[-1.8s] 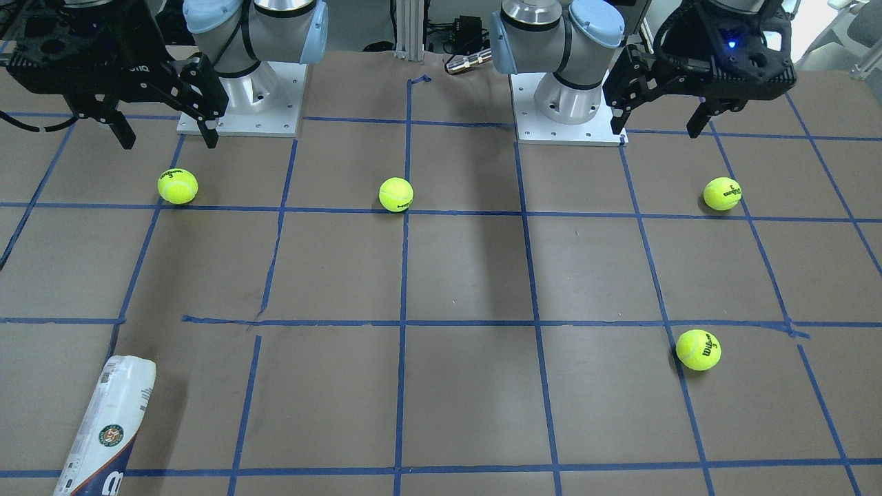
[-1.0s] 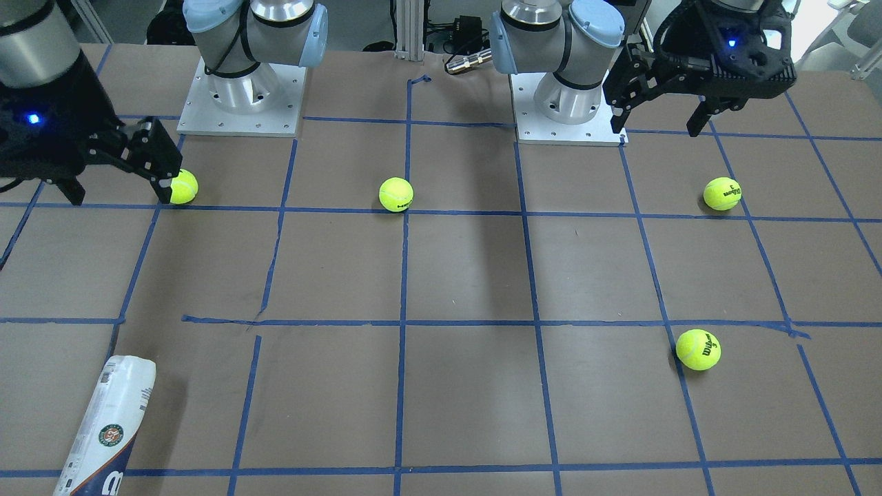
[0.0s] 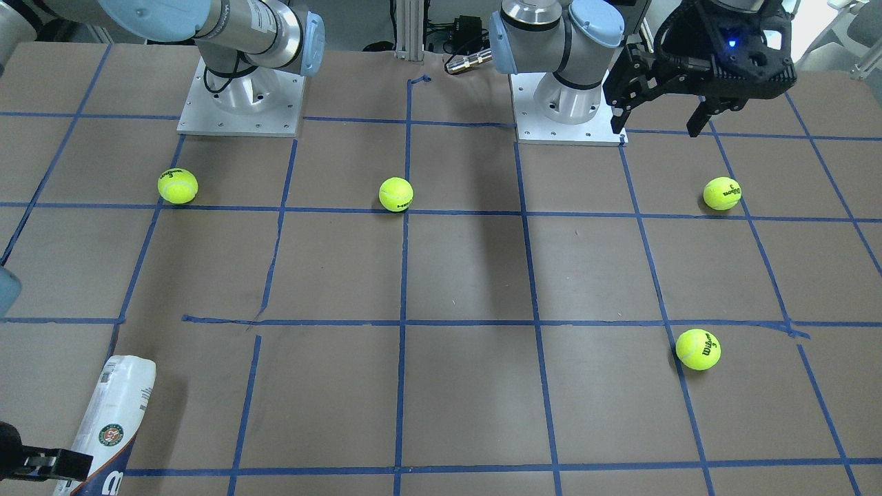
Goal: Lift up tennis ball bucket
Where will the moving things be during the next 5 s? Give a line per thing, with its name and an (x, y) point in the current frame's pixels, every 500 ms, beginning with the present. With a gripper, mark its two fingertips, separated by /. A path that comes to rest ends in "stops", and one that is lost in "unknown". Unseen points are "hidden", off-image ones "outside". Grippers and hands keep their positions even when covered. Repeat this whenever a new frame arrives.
white and navy tennis ball can: (108, 428) (110, 425) (113, 421) (122, 416) (153, 402) (185, 388) (224, 374) (296, 356) (367, 339) (410, 329) (418, 329)
robot's right gripper: (82, 471)/(13, 468) (94, 495)/(29, 489) (123, 491)/(62, 486) (137, 487)/(82, 482) (124, 490)/(82, 487) (153, 475)/(111, 477) (265, 408)/(231, 422) (356, 368)/(331, 392) (425, 347)/(414, 375) (455, 325)/(454, 352) (467, 327)/(469, 353)

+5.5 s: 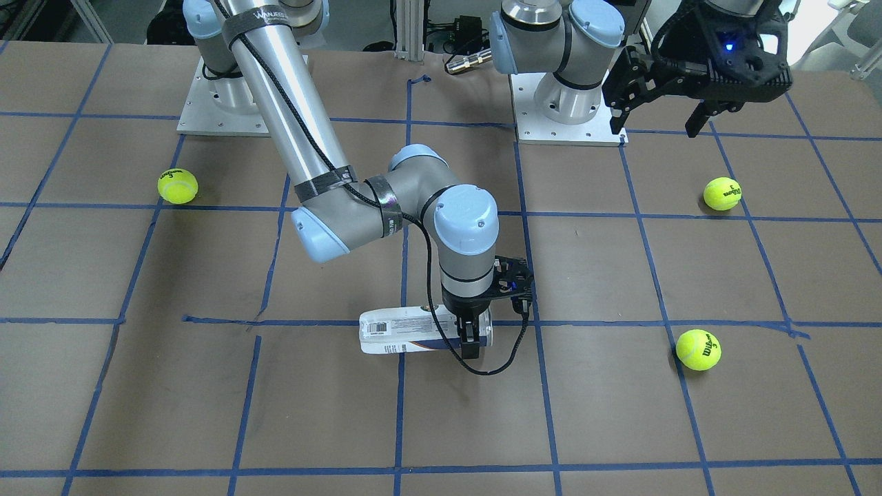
white and navy tennis ball can: (426, 329) (426, 328) (426, 328) (426, 328) (426, 328) (426, 328) (426, 329) (427, 333) (429, 338) (456, 349) (486, 358)
robot's left gripper: (684, 137)/(616, 134) (677, 147)/(610, 144) (639, 202)/(580, 196) (574, 265)/(527, 258) (520, 305)/(482, 294) (499, 323)/(466, 313) (482, 319)/(455, 312) (467, 318)/(464, 317) (458, 315)/(456, 315) (455, 312)/(455, 312) (484, 321)/(484, 321)
robot's right gripper: (466, 314)/(469, 350) (469, 288)/(471, 335) (396, 297)/(381, 351) (312, 295)/(271, 346) (296, 257)/(238, 295) (282, 243)/(216, 268) (280, 240)/(213, 260) (280, 248)/(212, 268) stops

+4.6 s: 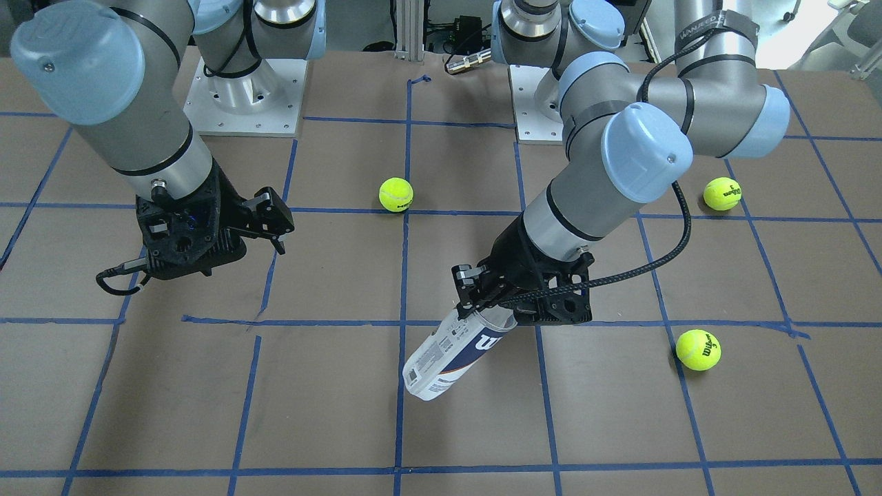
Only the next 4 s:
white and navy tennis ball can: (459, 350) (489, 359) (490, 365) (487, 370) stops
robot's left gripper: (459, 314)/(459, 314) (484, 322)/(484, 322) (478, 336)/(478, 336) (489, 332)/(459, 327) (510, 326)/(446, 316) (523, 300)/(453, 289) (542, 237)/(470, 227) (578, 190)/(508, 184) (614, 168)/(545, 164)
robot's right gripper: (281, 250)/(215, 270) (283, 249)/(216, 269) (281, 247)/(213, 265) (263, 219)/(192, 229) (261, 193)/(189, 198) (257, 197)/(185, 201) stops

